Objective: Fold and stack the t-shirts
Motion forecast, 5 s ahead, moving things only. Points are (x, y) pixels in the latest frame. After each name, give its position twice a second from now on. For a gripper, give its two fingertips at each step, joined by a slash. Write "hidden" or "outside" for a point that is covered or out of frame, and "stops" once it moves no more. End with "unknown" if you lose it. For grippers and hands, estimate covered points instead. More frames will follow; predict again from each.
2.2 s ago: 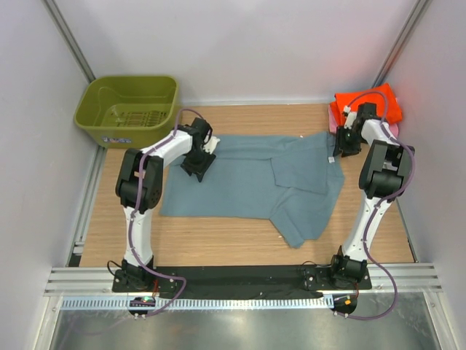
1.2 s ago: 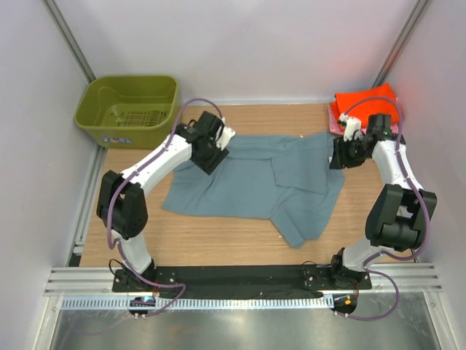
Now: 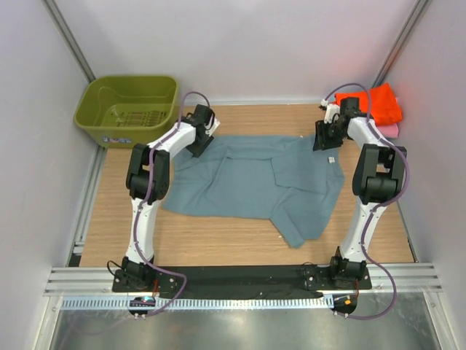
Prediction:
robot's left gripper: (185, 147)/(194, 155) (183, 143)/(193, 151) (186, 140)/(195, 147) (188, 138)/(198, 145) (191, 117)/(206, 128) (187, 170)/(199, 180) (189, 174)/(200, 185) stops
robot's right gripper: (314, 150)/(321, 149) (319, 156)/(327, 155) (326, 153)/(334, 152) (327, 149)/(336, 148) (336, 135)/(346, 133) (321, 200)/(326, 196) (320, 235)/(323, 226) (324, 235)/(326, 227) (322, 235)/(324, 228) (323, 228)/(323, 228) (322, 206)/(322, 206)

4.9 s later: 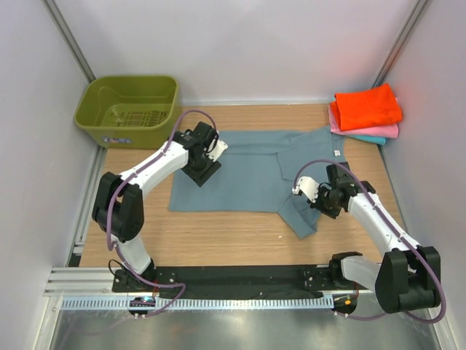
robot's right gripper: (323, 212)/(323, 212) (313, 190)/(317, 185) (324, 193)/(329, 190) (322, 212)/(325, 210) (317, 223)/(320, 222) (315, 228)/(319, 227) (312, 230)/(316, 229) (310, 231)/(316, 229) (306, 236)/(310, 229) (309, 240)/(313, 235) (306, 233)/(307, 232)

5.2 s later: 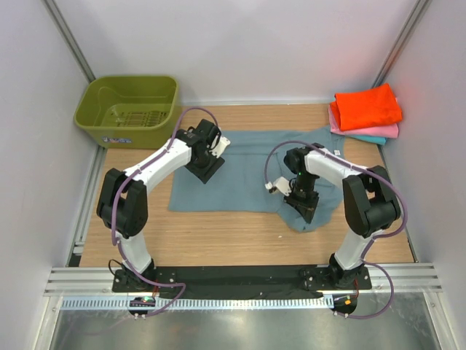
robot's left gripper: (194, 172)/(206, 182) (194, 171)/(206, 181) (196, 169)/(207, 178) (196, 172)/(207, 182) (196, 173)/(207, 183) (198, 174)/(208, 184) (198, 174)/(208, 184) (182, 174)/(193, 185) (168, 185)/(178, 196) (171, 194)/(177, 207) (174, 204)/(178, 215)
robot's right gripper: (309, 222)/(309, 221) (307, 187)/(307, 186) (311, 169)/(315, 163) (323, 197)/(326, 198) (319, 197)/(323, 200) (318, 198)/(322, 201) (318, 196)/(318, 197) (339, 170)/(340, 170) (335, 175)/(335, 175) stops

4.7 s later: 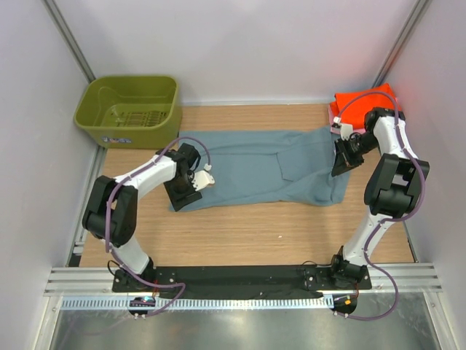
grey-blue t-shirt: (259, 168) (259, 168) (260, 166) (260, 165) (261, 163) (262, 161) (261, 158) stops
robot's left gripper: (172, 197)/(178, 210) (174, 207)/(177, 215) (174, 212)/(174, 212) (178, 192)/(178, 192) (179, 184)/(179, 184) (179, 163)/(179, 163) (176, 153)/(176, 153) (176, 151)/(176, 151) (178, 150)/(178, 150) (178, 147)/(179, 147) (177, 143)/(179, 147)
robot's right gripper: (333, 175)/(333, 175) (333, 176)/(334, 176) (340, 174)/(340, 173) (340, 174)/(341, 174) (343, 163)/(344, 163) (339, 147)/(339, 147) (337, 134)/(337, 134) (327, 127)/(328, 126) (321, 129)/(321, 129) (328, 127)/(329, 127) (327, 131)/(327, 130)

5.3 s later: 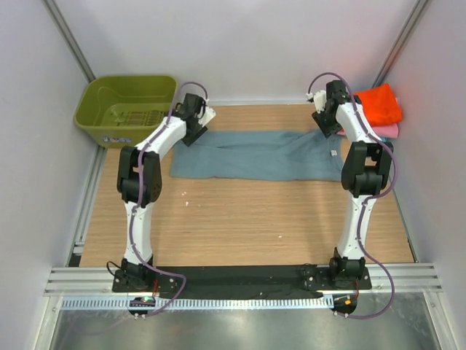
grey-blue t-shirt: (261, 155) (261, 155) (261, 155) (260, 155) (260, 155) (259, 156) (259, 157) (260, 164) stops
robot's left gripper: (176, 131)/(186, 142) (195, 155)/(204, 166) (198, 173)/(208, 182) (193, 173)/(203, 179) (188, 185)/(197, 191) (187, 163)/(196, 170) (187, 170)/(196, 176) (185, 191)/(193, 197) (186, 181)/(193, 188) (186, 169)/(193, 176) (183, 174)/(191, 179)
robot's right gripper: (327, 137)/(334, 133) (324, 140)/(337, 135) (308, 170)/(317, 168) (317, 188)/(327, 189) (320, 190)/(330, 190) (322, 159)/(332, 158) (315, 166)/(325, 165) (317, 181)/(326, 180) (324, 181)/(335, 179) (312, 135)/(322, 131) (303, 147)/(312, 143)

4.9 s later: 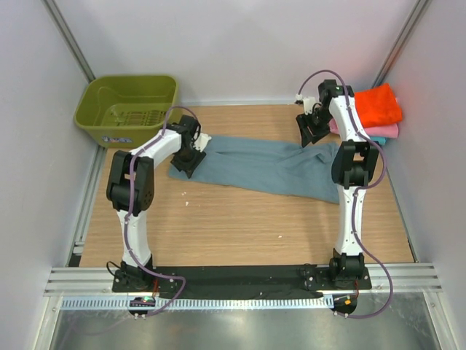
robot's right gripper: (303, 146)/(312, 143) (297, 152)/(305, 149) (296, 154)/(301, 152) (296, 156)/(302, 153) (299, 155)/(300, 155) (297, 143)/(297, 143) (280, 138)/(288, 132) (312, 127)/(323, 125) (314, 151)/(321, 155) (320, 151)/(326, 156) (323, 147)/(329, 152)

